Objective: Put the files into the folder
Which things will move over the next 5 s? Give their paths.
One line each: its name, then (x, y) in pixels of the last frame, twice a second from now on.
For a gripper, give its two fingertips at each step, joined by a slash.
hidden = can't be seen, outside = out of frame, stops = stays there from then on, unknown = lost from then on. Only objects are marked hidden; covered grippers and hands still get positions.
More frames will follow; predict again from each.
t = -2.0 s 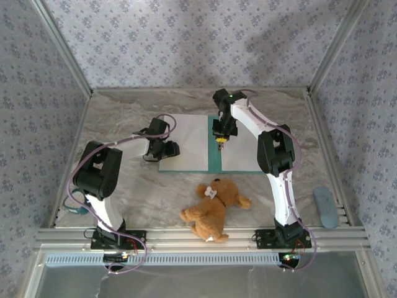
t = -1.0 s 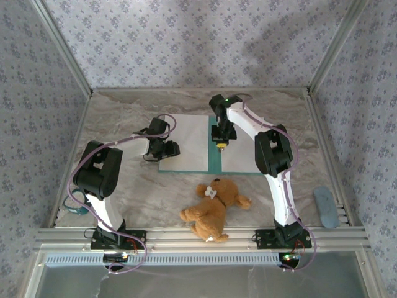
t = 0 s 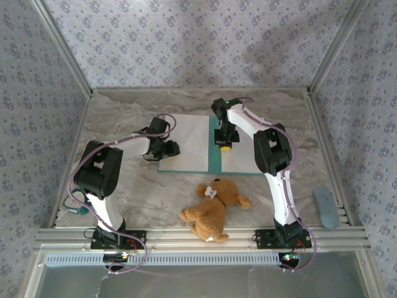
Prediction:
robot's right gripper: (225, 149)/(225, 149) (227, 137)/(229, 137) (220, 125)/(226, 126) (216, 123)/(223, 126) (214, 120)/(220, 123) (214, 123)/(220, 126) (210, 123)/(216, 126) (211, 127)/(216, 130) (211, 134)/(218, 135) (215, 134)/(224, 135) (220, 134)/(227, 135)

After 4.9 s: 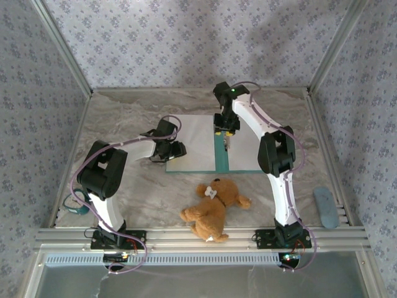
robot's right gripper: (220, 134)/(227, 134) (222, 137)/(226, 138) (223, 139)/(227, 139) (225, 139)/(227, 139) (226, 141)/(228, 141) (227, 144)/(229, 144) (228, 148)/(230, 148) stops

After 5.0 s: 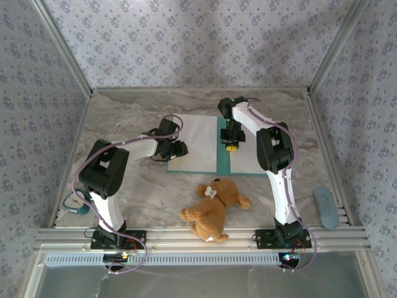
teal clip folder: (223, 146) (221, 147) (220, 147) (220, 147) (220, 147) (220, 147) (220, 147) (220, 147) (219, 146) (218, 145) (198, 142)
white paper sheets: (252, 146) (251, 147) (249, 146) (249, 146) (249, 146) (249, 146) (249, 146) (249, 146) (250, 147) (250, 148) (224, 148)
robot's left gripper: (177, 156)/(185, 153) (176, 157)/(187, 153) (166, 155)/(180, 150) (158, 175)/(169, 170) (162, 176)/(168, 173) (163, 174)/(168, 171) (163, 176)/(168, 173) (166, 173)/(169, 170) (169, 169)/(170, 168) (166, 160)/(166, 160) (150, 149)/(150, 149)
robot's right gripper: (231, 149)/(232, 149) (226, 135)/(230, 136) (219, 141)/(224, 142) (211, 151)/(215, 152) (210, 156)/(215, 157) (211, 158)/(216, 158) (212, 160)/(216, 161) (212, 162)/(217, 163) (211, 158)/(216, 159) (213, 148)/(217, 149) (218, 140)/(223, 142)

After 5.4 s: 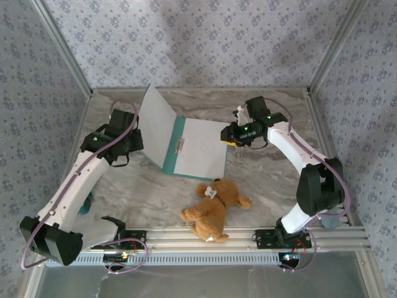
teal clip folder: (181, 140) (182, 140) (182, 141) (183, 140) (185, 137) (192, 136) (197, 135) stops
white paper sheets: (203, 149) (197, 148) (192, 147) (189, 147) hidden hidden hidden hidden hidden hidden hidden
robot's left gripper: (133, 141)/(133, 141) (132, 140)/(132, 140) (166, 147)/(166, 147) (188, 152)/(188, 152) (208, 151)/(208, 151) (220, 150)/(220, 150) (223, 148)/(229, 151) (217, 131)/(231, 138) (158, 115)/(182, 119) (96, 147)/(119, 142) (96, 155)/(117, 147)
robot's right gripper: (220, 140)/(225, 142) (221, 139)/(226, 141) (223, 138)/(228, 141) (228, 138)/(232, 141) (236, 139)/(240, 142) (245, 142)/(249, 145) (245, 141)/(250, 145) (248, 135)/(255, 141) (255, 126)/(274, 133) (273, 132)/(294, 140) (272, 139)/(293, 143)

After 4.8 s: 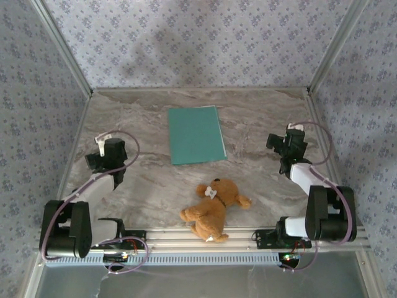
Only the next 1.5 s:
robot's left gripper: (92, 155)/(114, 147) (103, 147)/(124, 141) (107, 145)/(128, 140) (107, 145)/(129, 140)
robot's right gripper: (274, 137)/(296, 142) (264, 145)/(285, 147) (264, 142)/(285, 143) (264, 142)/(285, 143)

